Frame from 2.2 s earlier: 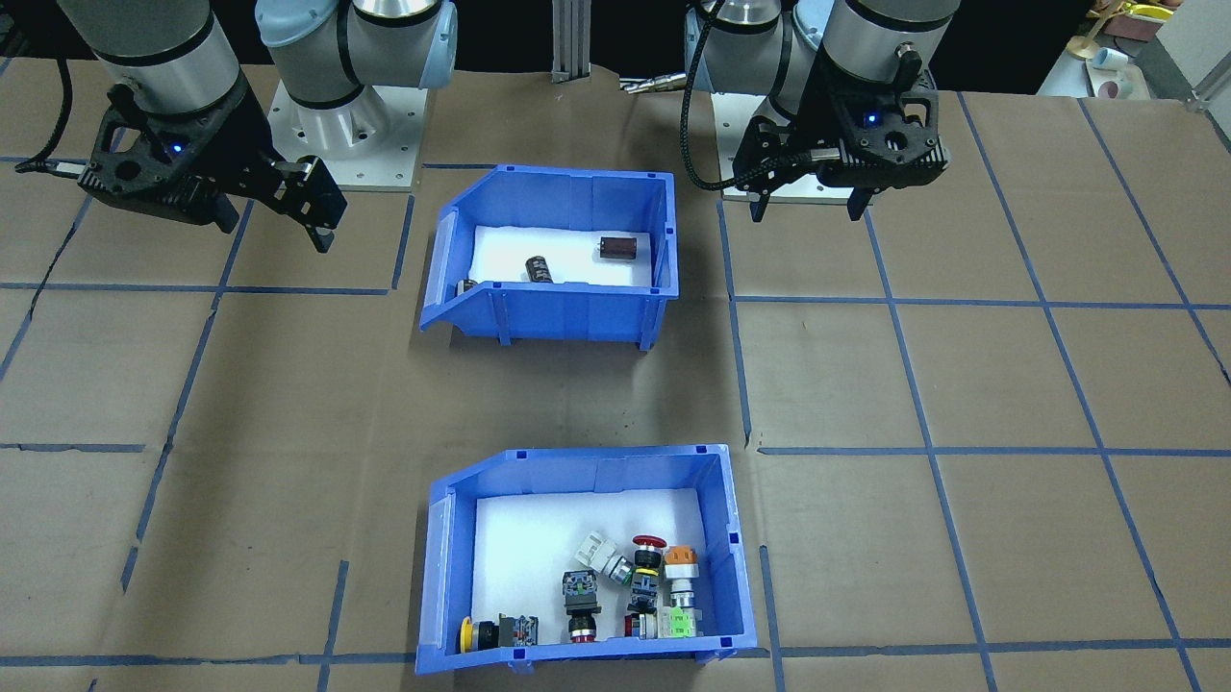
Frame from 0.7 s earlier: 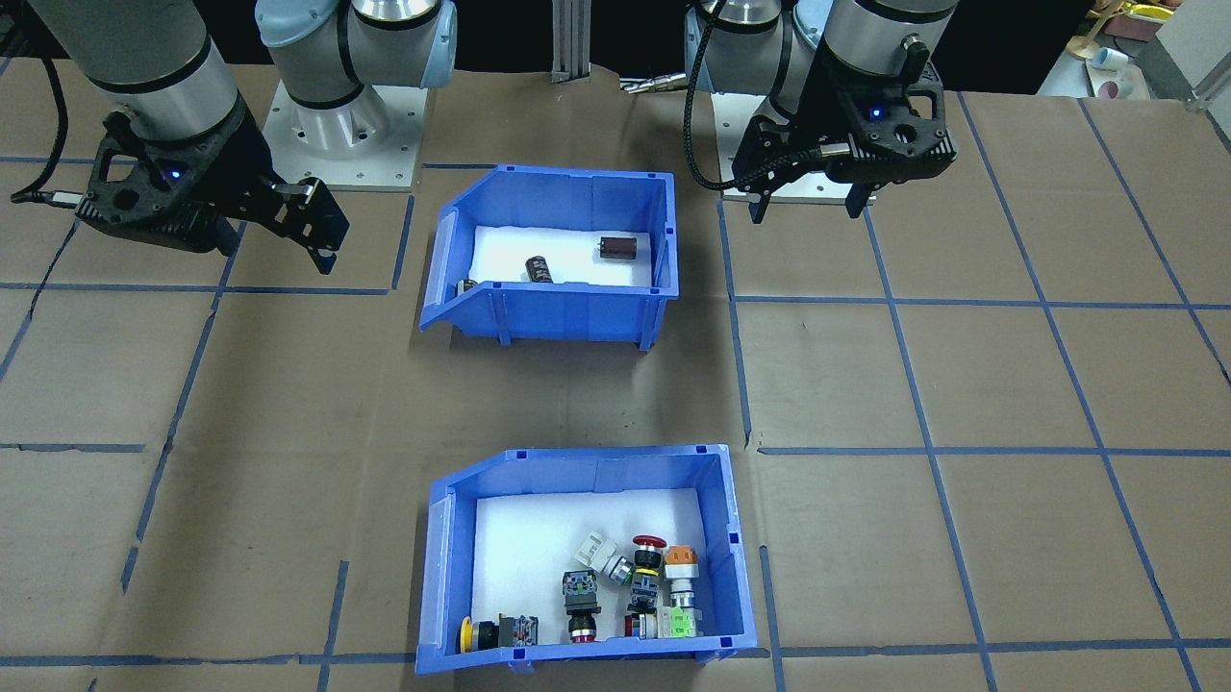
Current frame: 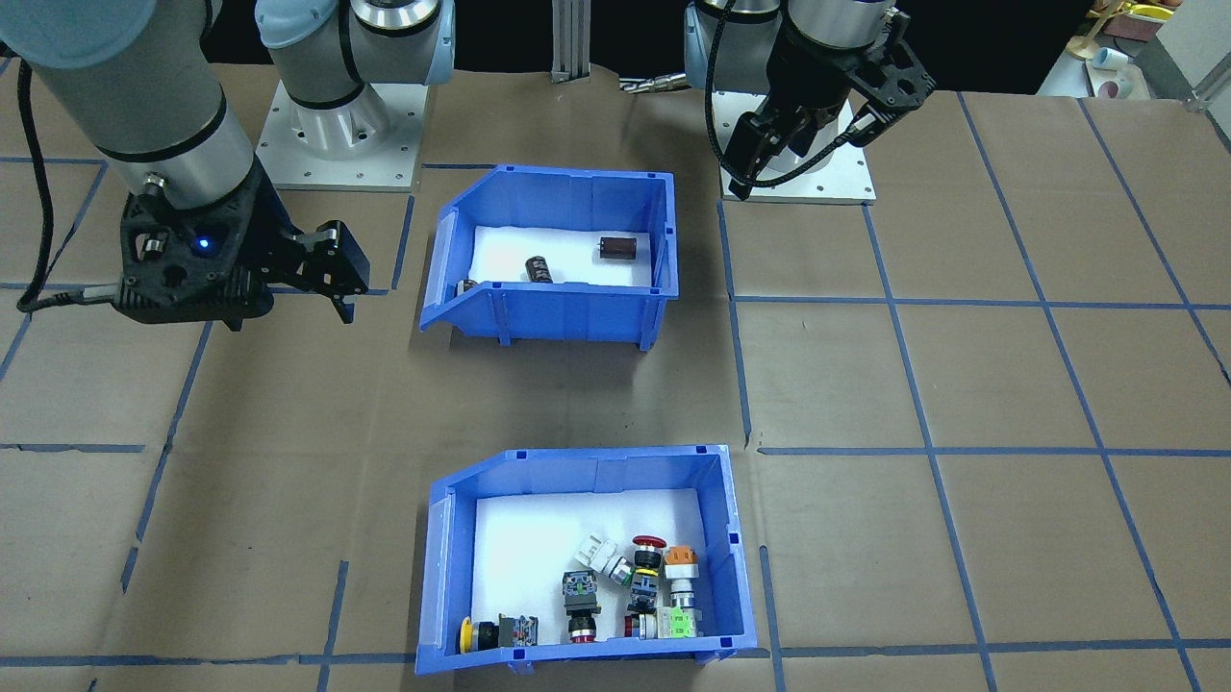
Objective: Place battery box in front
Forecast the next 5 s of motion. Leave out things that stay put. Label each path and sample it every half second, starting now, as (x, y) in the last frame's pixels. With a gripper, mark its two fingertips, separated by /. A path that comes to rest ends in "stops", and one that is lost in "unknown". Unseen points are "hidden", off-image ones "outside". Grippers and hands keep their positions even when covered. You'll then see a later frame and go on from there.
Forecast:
blue bin with black batteries: (554, 258) (554, 258) (554, 258) (554, 258) (554, 258) (556, 256) (559, 254) (562, 252) (602, 266) (641, 280) (673, 301)
blue bin with colourful push buttons: (585, 557) (585, 557) (585, 557) (585, 557) (585, 557) (585, 557) (585, 557) (584, 558) (458, 569) (333, 581) (216, 585)
left gripper: (348, 321)/(235, 329) (415, 355)/(336, 372) (481, 390)/(437, 416) (548, 422)/(535, 457) (610, 438)/(606, 471) (630, 456)/(630, 485) (626, 475)/(626, 497) (620, 494)/(620, 509) (482, 504)/(479, 519) (344, 514)/(337, 528) (214, 515)/(204, 528)
right gripper: (739, 198)/(831, 165) (694, 191)/(758, 161) (650, 183)/(686, 157) (610, 176)/(619, 153) (611, 168)/(619, 144) (610, 170)/(617, 149) (608, 178)/(612, 162) (606, 187)/(608, 175) (641, 202)/(644, 191) (675, 218)/(679, 207) (702, 240)/(708, 228)

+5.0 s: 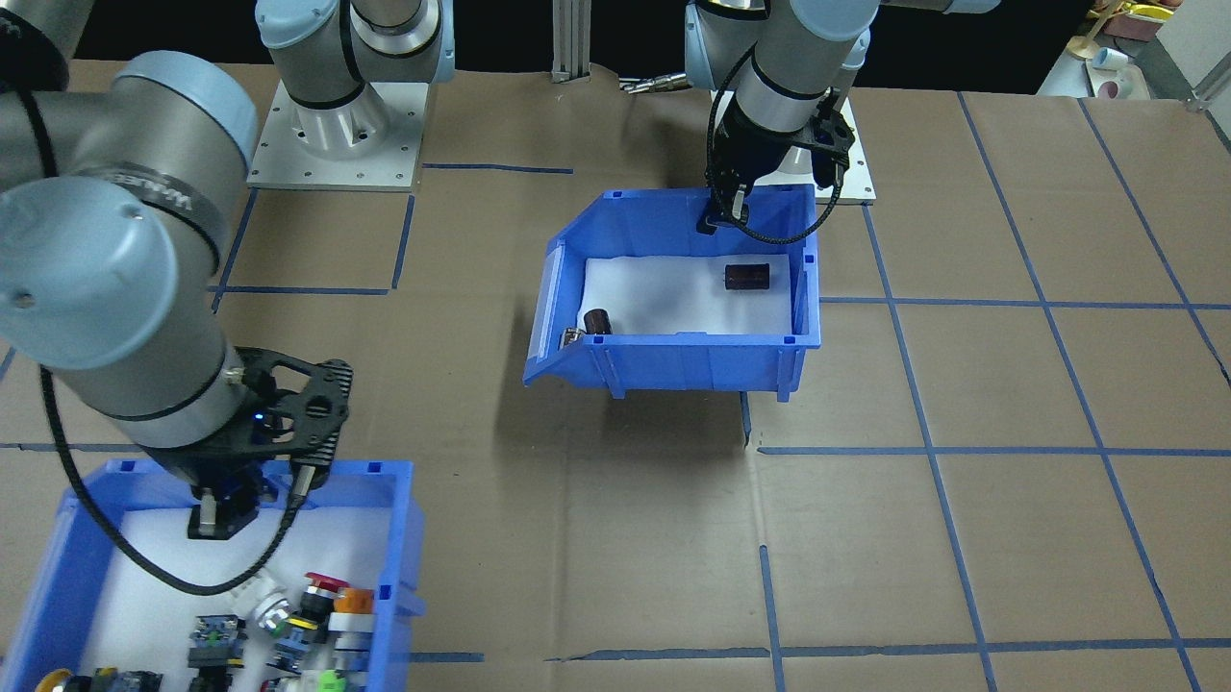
blue bin with black batteries: (677, 292) (640, 384) (603, 475) (581, 543) (561, 572) (544, 572) stops
blue bin with colourful push buttons: (219, 592) (181, 514) (143, 435) (140, 384) (149, 363) (160, 355) (182, 333) (238, 311) (315, 298) (393, 285) (461, 291)
left gripper: (219, 523)/(210, 536) (162, 437)/(153, 450) (105, 351)/(96, 365) (105, 294)/(96, 307) (124, 270)/(115, 282) (138, 264)/(129, 276) (167, 244)/(160, 256) (237, 226)/(230, 237) (328, 217)/(323, 229) (419, 208)/(416, 220) (487, 218)/(486, 230)
right gripper: (706, 233)/(712, 221) (666, 312)/(673, 299) (627, 391)/(634, 376) (601, 455)/(609, 439) (583, 485)/(592, 468) (574, 493)/(577, 456) (612, 473)/(615, 402) (663, 395)/(695, 337) (701, 306)/(763, 280) (740, 217)/(832, 222) (752, 188)/(854, 204)

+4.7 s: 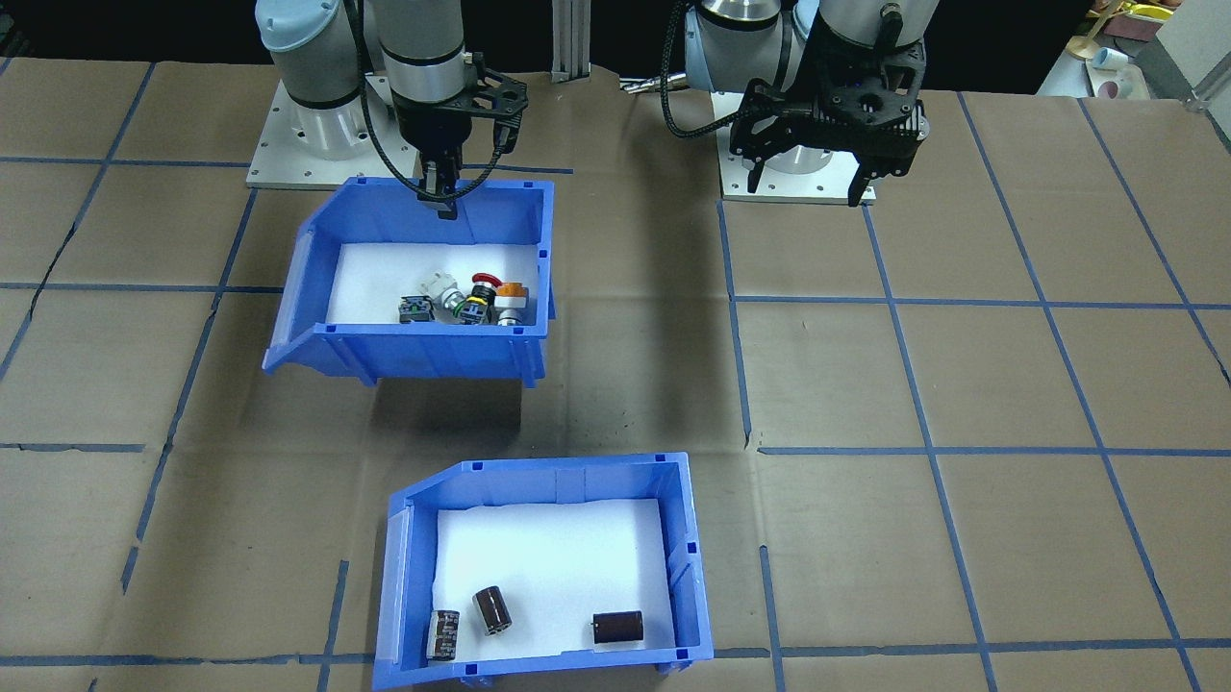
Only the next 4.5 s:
blue bin with colourful push buttons: (417, 281) (481, 297) (509, 305) stops
left gripper: (448, 206)/(446, 217) (505, 224)/(504, 236) (531, 234)/(531, 246) (519, 236)/(511, 253) (488, 235)/(459, 266) (457, 233)/(407, 279) (417, 243)/(341, 281) (372, 263)/(273, 273) (336, 280)/(233, 271) (329, 283)/(225, 271)

